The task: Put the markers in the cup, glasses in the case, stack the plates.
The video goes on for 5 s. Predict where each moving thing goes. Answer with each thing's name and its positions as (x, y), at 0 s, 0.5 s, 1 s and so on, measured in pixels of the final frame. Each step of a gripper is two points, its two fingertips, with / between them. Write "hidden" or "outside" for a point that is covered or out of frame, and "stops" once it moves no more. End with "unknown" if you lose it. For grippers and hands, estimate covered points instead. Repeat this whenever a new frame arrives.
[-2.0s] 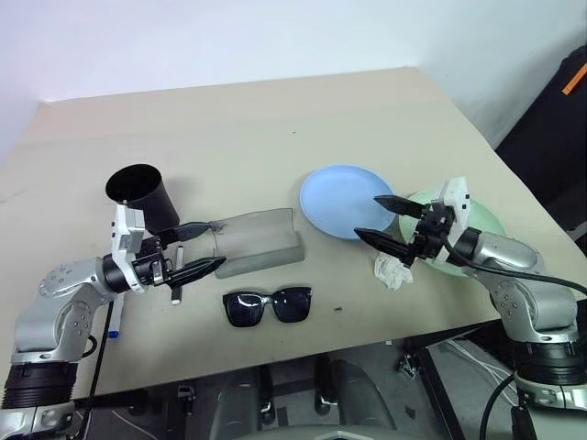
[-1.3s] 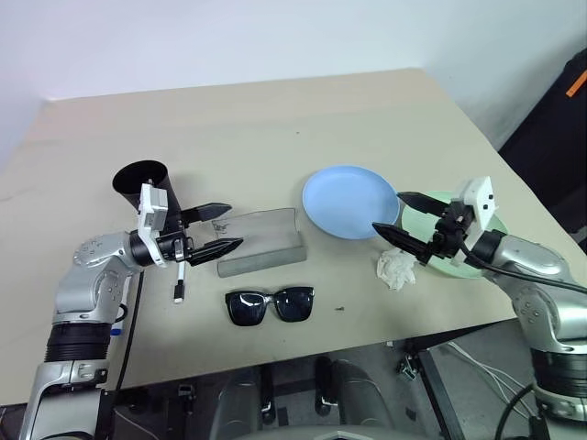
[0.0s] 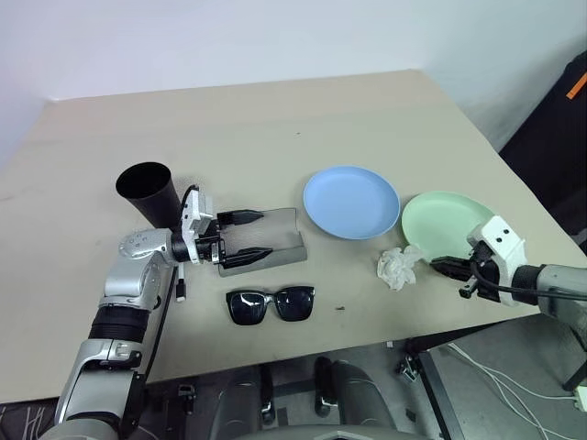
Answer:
green plate: (455, 234) (455, 234) (456, 233) (459, 229) (457, 217) (408, 209) (358, 201) (350, 202) stops
left gripper: (264, 214)/(273, 249) (260, 216)/(269, 251) (259, 216)/(269, 251) (258, 216)/(268, 252) (256, 216)/(266, 253) (252, 214)/(264, 250) (248, 213)/(261, 248) stops
right gripper: (432, 260)/(429, 265) (447, 240)/(444, 246) (440, 248)/(429, 264) (444, 244)/(435, 254) (442, 230)/(434, 237) (397, 225)/(390, 233) (351, 221)/(346, 229) (348, 218)/(341, 241) (378, 207)/(362, 240) (398, 239)/(382, 262) (392, 259)/(388, 265)

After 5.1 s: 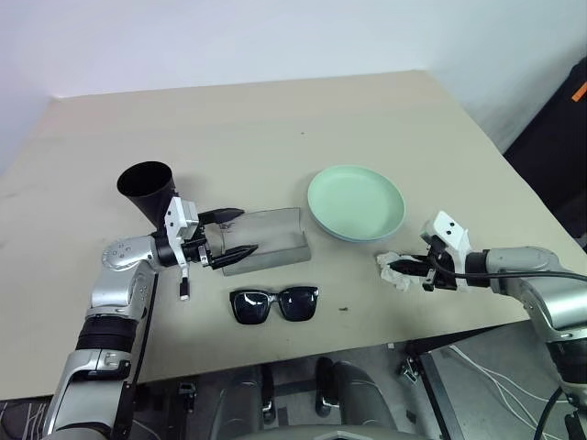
crumpled white tissue: (400, 269) (381, 181) (374, 187) (375, 188) (375, 188) (375, 188) (375, 188) (375, 188) (375, 188) hidden (375, 188)
black sunglasses: (270, 305) (270, 305) (270, 305) (270, 305) (270, 305) (270, 305) (268, 307) (263, 284) (257, 242) (254, 236) (253, 250)
left gripper: (245, 211)/(259, 246) (239, 211)/(254, 246) (228, 211)/(245, 246) (216, 216)/(233, 251) (204, 232)/(222, 267) (192, 247)/(211, 284) (189, 238)/(210, 275) (191, 235)/(212, 272) (187, 238)/(209, 273) (173, 244)/(197, 278) (169, 242)/(195, 276)
right gripper: (391, 263)/(389, 266) (373, 170)/(371, 173) (345, 187)/(339, 203) (319, 202)/(312, 230) (292, 243)/(292, 274) (265, 285)/(273, 319) (261, 294)/(266, 318) (261, 278)/(263, 286) (256, 237)/(257, 244) (252, 232)/(254, 238) (251, 243)/(253, 255)

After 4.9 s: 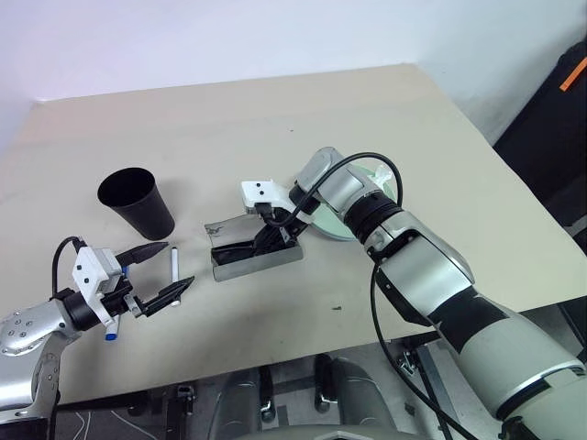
grey glasses case: (252, 244) (252, 244) (252, 244) (248, 247) (250, 258) (256, 257) stops
blue-capped marker: (116, 301) (116, 301) (116, 301) (116, 301) (116, 301) (116, 301) (116, 301) (116, 301) (116, 301) (106, 303) (35, 225)
left gripper: (169, 243)/(194, 277) (170, 237)/(196, 271) (167, 237)/(194, 270) (166, 236)/(193, 269) (163, 238)/(190, 272) (124, 249)/(160, 275) (62, 285)/(112, 292) (75, 278)/(123, 282) (94, 278)/(137, 278) (112, 282)/(121, 283) (28, 204)/(39, 202)
right gripper: (252, 246)/(254, 253) (244, 234)/(250, 265) (245, 170)/(236, 190) (257, 207)/(256, 211) (257, 238)/(256, 242) (248, 236)/(247, 240) (257, 192)/(258, 208) (280, 169)/(276, 210) (292, 163)/(283, 202) (296, 162)/(285, 200) (297, 162)/(286, 200)

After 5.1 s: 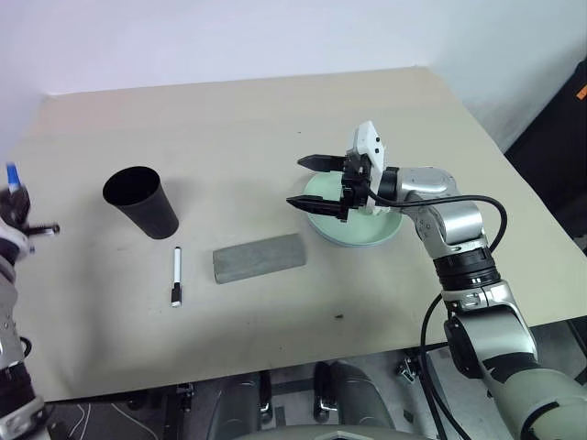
blue-capped marker: (21, 209) (30, 110) (108, 130) (122, 150) hidden hidden (132, 200) stops
left gripper: (11, 189)/(23, 185) (20, 82)/(30, 78) (95, 107)/(111, 108) (110, 127)/(125, 129) (102, 128)/(138, 135) (80, 148)/(134, 158) (54, 184)/(115, 193) (84, 222)/(141, 225) (118, 248)/(168, 250) (131, 264)/(179, 267) (152, 274)/(175, 274)
right gripper: (297, 162)/(286, 200) (301, 157)/(288, 195) (309, 157)/(294, 194) (314, 157)/(297, 194) (315, 153)/(298, 191) (311, 153)/(295, 191) (302, 155)/(289, 192) (293, 163)/(284, 203) (292, 165)/(284, 205) (294, 163)/(284, 204) (296, 163)/(285, 202)

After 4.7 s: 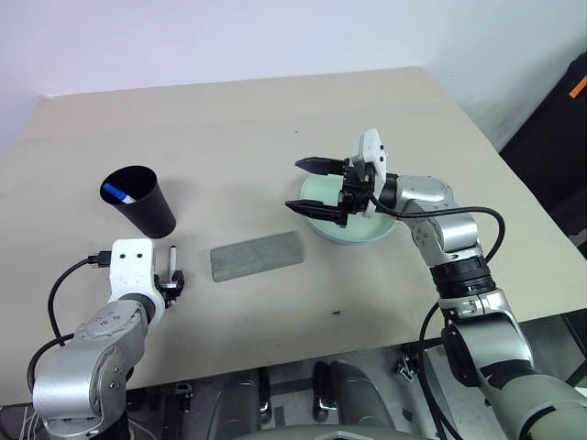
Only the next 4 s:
black-capped marker: (175, 276) (168, 277) (186, 235) (194, 124) (144, 113) (104, 114) (111, 132) (117, 150) hidden
left gripper: (137, 269)/(181, 270) (161, 277)/(171, 277) (181, 235)/(190, 236) (188, 129)/(200, 132) (139, 119)/(151, 120) (99, 119)/(112, 119) (104, 134)/(120, 134) (110, 148)/(127, 150) (106, 154)/(136, 157)
right gripper: (294, 163)/(284, 203) (297, 162)/(286, 202) (299, 163)/(288, 203) (305, 164)/(293, 204) (307, 161)/(295, 202) (309, 159)/(296, 200) (311, 158)/(299, 199) stops

